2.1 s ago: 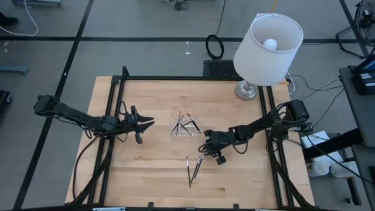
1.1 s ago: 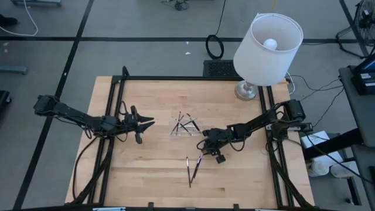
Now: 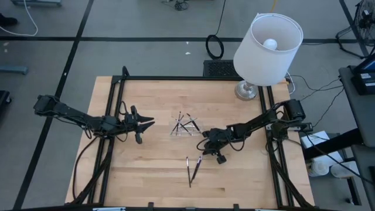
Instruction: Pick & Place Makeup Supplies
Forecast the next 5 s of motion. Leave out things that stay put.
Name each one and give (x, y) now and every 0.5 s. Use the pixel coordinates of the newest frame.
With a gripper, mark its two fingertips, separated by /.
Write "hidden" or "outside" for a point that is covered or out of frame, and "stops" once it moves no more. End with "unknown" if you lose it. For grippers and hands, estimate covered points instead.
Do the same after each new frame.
slim black makeup brush: (199, 166) (199, 165) (200, 164) (197, 161) (195, 157) (197, 145) (198, 138) stops
slim black makeup brush: (196, 169) (196, 169) (196, 169) (193, 168) (190, 167) stops
robot's right gripper: (205, 153)/(205, 153) (205, 152)/(205, 152) (205, 151)/(205, 151) (202, 149)/(202, 149) (198, 147)/(198, 147) (199, 143)/(199, 143) (202, 135)/(202, 135) (212, 133)/(211, 130) stops

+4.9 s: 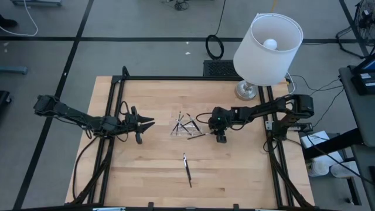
slim black makeup brush: (199, 135) (199, 135) (199, 135) (199, 135) (199, 135) (202, 138) (206, 141) (202, 134) (198, 123) (195, 116) (193, 118)
robot's right gripper: (211, 135)/(210, 131) (214, 139)/(214, 135) (215, 139)/(214, 135) (215, 138)/(215, 137) (218, 138)/(218, 138) (218, 140)/(218, 140) (218, 139)/(218, 139) (218, 132)/(218, 132) (215, 119)/(215, 119) (211, 112)/(211, 112) (205, 115)/(205, 115)

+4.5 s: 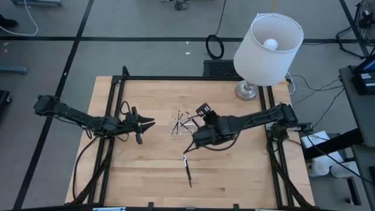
slim black makeup brush: (195, 116) (193, 118) (191, 120) (189, 122) (187, 124) stops
robot's left gripper: (155, 120)/(155, 123) (155, 120)/(155, 123) (155, 120)/(155, 123) (155, 120)/(155, 123) (155, 120)/(155, 124) (155, 121)/(155, 124) (155, 121)/(155, 124) (156, 132)/(155, 135) (159, 151)/(158, 154) (181, 165)/(181, 166) (188, 165)/(187, 169)
robot's right gripper: (211, 112)/(211, 112) (205, 115)/(205, 115) (201, 120)/(201, 120) (197, 120)/(197, 120) (200, 119)/(198, 118) (213, 111)/(212, 110) (218, 135)/(218, 135) stops

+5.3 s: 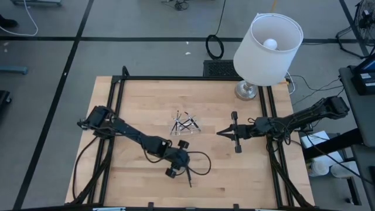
slim black makeup brush: (187, 166) (189, 165) (190, 163) (191, 162) (191, 161) (192, 160) (192, 158) (191, 154) stops
robot's left gripper: (188, 161)/(186, 166) (188, 160)/(186, 164) (190, 161)/(188, 166) (193, 158)/(191, 163) (192, 157)/(191, 162) (193, 157)/(191, 162) (188, 152)/(187, 157) (186, 149)/(186, 154) (185, 145)/(184, 150) (185, 148)/(184, 153) (183, 152)/(182, 157)

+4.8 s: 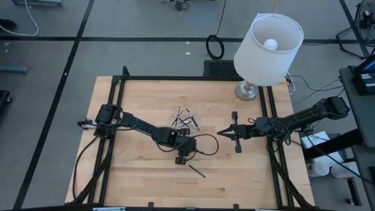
slim black makeup brush: (191, 151) (191, 152) (190, 153) (190, 154) (189, 154) (188, 148) (192, 139) stops
robot's left gripper: (184, 151)/(183, 155) (182, 153)/(181, 157) (181, 156)/(181, 156) (183, 155)/(183, 155) (182, 153)/(182, 153) (181, 147)/(181, 147) (178, 144)/(177, 144) (173, 142)/(173, 143) (173, 156)/(173, 157) (173, 160)/(173, 161) (179, 159)/(178, 166)
robot's right gripper: (217, 133)/(217, 133) (217, 133)/(217, 133) (217, 133)/(217, 133) (217, 133)/(217, 133) (217, 133)/(217, 133) (217, 133)/(217, 133) (217, 133)/(217, 133) (217, 138)/(217, 138) (205, 152)/(205, 152) (199, 163)/(199, 163) (200, 167)/(200, 167)

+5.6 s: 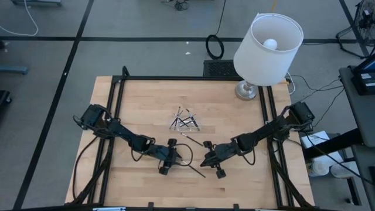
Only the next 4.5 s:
long black makeup brush: (193, 169) (193, 169) (193, 169) (194, 168) (191, 162) (185, 150) (182, 133) (180, 113) (182, 120) (183, 123)
robot's left gripper: (181, 157)/(179, 163) (181, 157)/(180, 162) (181, 158)/(180, 162) (179, 158)/(178, 161) (178, 161)/(178, 161) (170, 150)/(170, 150) (161, 115)/(161, 115) (157, 107)/(157, 107) (158, 111)/(158, 111) (161, 115)/(161, 115)

